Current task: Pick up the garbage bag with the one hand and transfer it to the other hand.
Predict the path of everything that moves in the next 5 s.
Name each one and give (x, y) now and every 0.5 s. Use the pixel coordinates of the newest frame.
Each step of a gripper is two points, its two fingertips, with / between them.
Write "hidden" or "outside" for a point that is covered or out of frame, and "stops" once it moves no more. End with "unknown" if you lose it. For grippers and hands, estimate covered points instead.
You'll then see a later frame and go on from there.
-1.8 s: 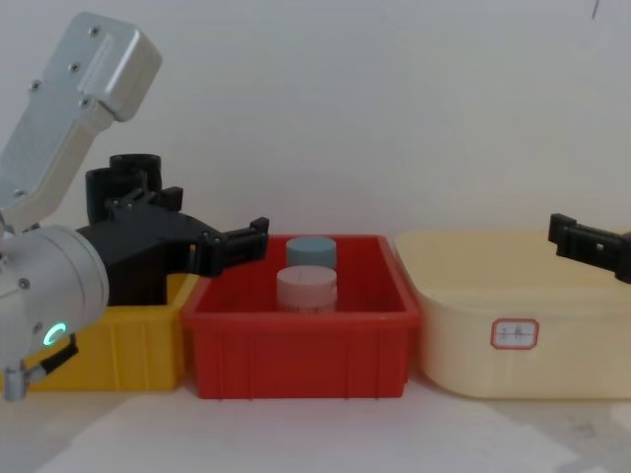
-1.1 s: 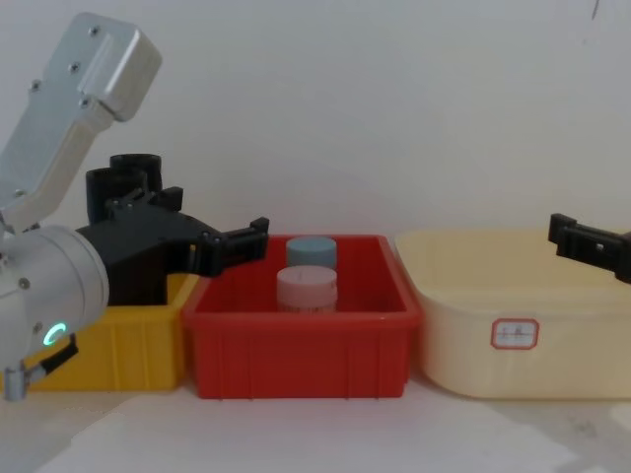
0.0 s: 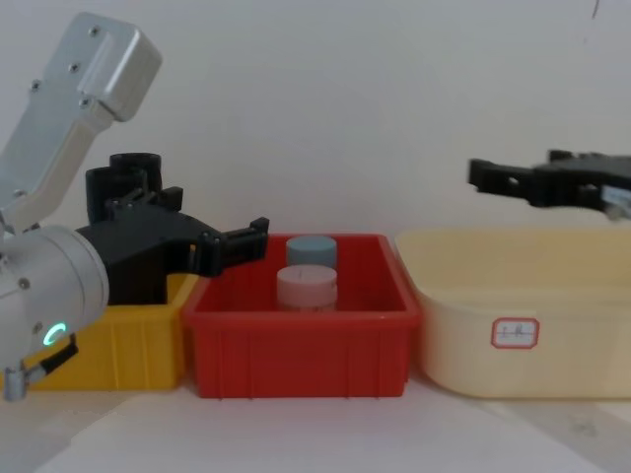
black garbage bag roll: (121, 253) (121, 253) (121, 253) (121, 253) (121, 253) (121, 253) (121, 253) (121, 253) (121, 253) (129, 252) (142, 252)
robot's left gripper: (180, 201)/(261, 235) (178, 188)/(260, 221) (140, 157)/(229, 183) (42, 152)/(135, 180) (14, 169)/(100, 199) (10, 222)/(87, 251) (48, 239)/(118, 264) (71, 248)/(136, 270) (93, 267)/(154, 288) (121, 266)/(179, 285) (142, 269)/(177, 280)
robot's right gripper: (472, 171)/(548, 157) (398, 133)/(467, 120) (365, 120)/(430, 111) (347, 125)/(411, 121) (338, 124)/(403, 121) (335, 128)/(400, 125) (328, 128)/(394, 126) (318, 130)/(383, 129) (321, 128)/(385, 127) (326, 123)/(390, 123) (327, 121)/(391, 122)

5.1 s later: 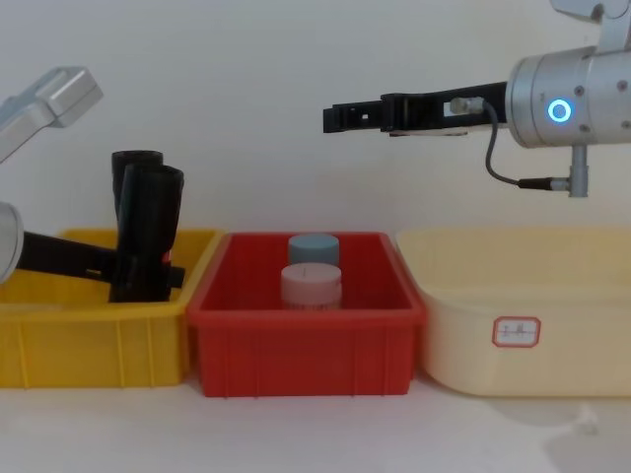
pink-lidded toothpick jar: (312, 313) (312, 313) (312, 313) (312, 313) (312, 313) (312, 313) (312, 313) (313, 313) (314, 285) (345, 198) (418, 137)
robot's right gripper: (327, 121)/(391, 122) (314, 140)/(377, 137) (286, 185)/(349, 173) (279, 235)/(340, 211) (277, 267)/(336, 240) (274, 286)/(332, 259) (275, 294)/(331, 270) (283, 293)/(321, 277) (284, 267)/(323, 252) (318, 170)/(360, 159) (392, 112)/(437, 99)

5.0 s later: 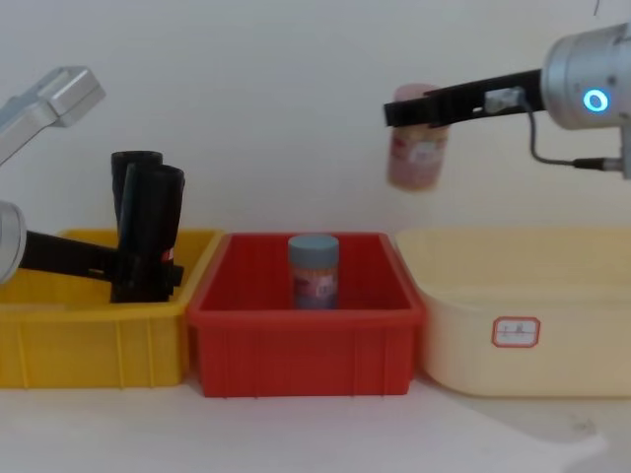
black garbage bag roll: (145, 252) (145, 252) (145, 252) (144, 238) (137, 166) (130, 93) (174, 127) (277, 178) (328, 186) (332, 183) (334, 181)
pink-lidded toothpick jar: (418, 137) (480, 189) (542, 242) (592, 284) stops
robot's left gripper: (150, 270)/(173, 277) (150, 270)/(173, 277) (150, 270)/(173, 277) (151, 266)/(174, 274) (151, 172)/(175, 179) (146, 94)/(169, 95) (193, 148)/(211, 147) (290, 197)/(305, 195) (344, 205)/(358, 204) (349, 201)/(363, 200) (350, 199)/(364, 198)
robot's right gripper: (392, 112)/(437, 99) (485, 91)/(534, 75) (550, 128)/(605, 114) (557, 150)/(629, 133) (562, 157)/outside (561, 144)/outside (533, 82)/(607, 63) (489, 61)/(559, 44) (449, 47)/(515, 31) (427, 61)/(490, 49) (399, 92)/(460, 85)

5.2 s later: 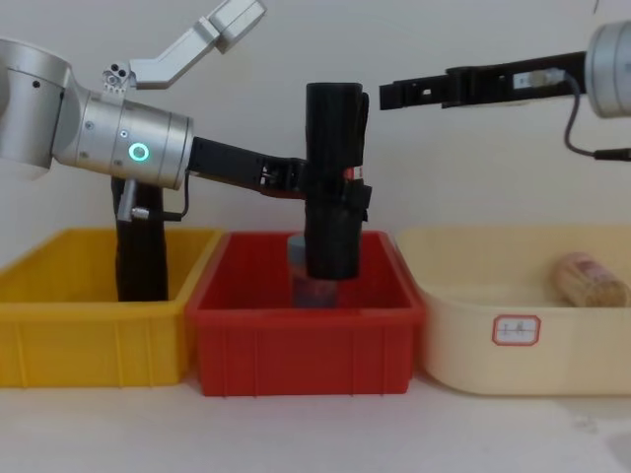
robot's right gripper: (385, 98)/(444, 94) (351, 97)/(406, 100) (331, 96)/(385, 102) (315, 106)/(368, 109) (306, 117)/(357, 118) (305, 120)/(356, 118) (294, 128)/(348, 118) (277, 136)/(330, 124) (271, 137)/(317, 126) (277, 135)/(307, 128) (278, 135)/(304, 128)

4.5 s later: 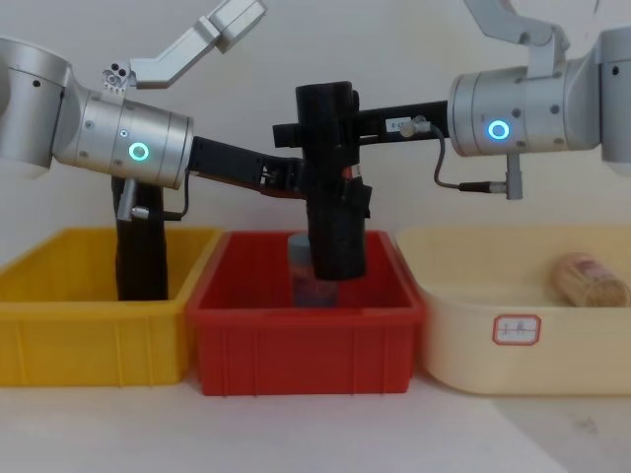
black garbage bag roll: (332, 180) (332, 180) (331, 180) (331, 180) (331, 175) (332, 148) (361, 130) (390, 113) (433, 106) (494, 129) (559, 222)
robot's right gripper: (277, 135)/(307, 128) (278, 135)/(304, 128) (277, 135)/(304, 128) (277, 135)/(304, 128) (276, 133)/(303, 127) (273, 99)/(301, 90) (289, 53)/(319, 39) (315, 62)/(345, 39) (361, 86)/(388, 56) (433, 101)/(458, 69) (472, 121)/(516, 63)

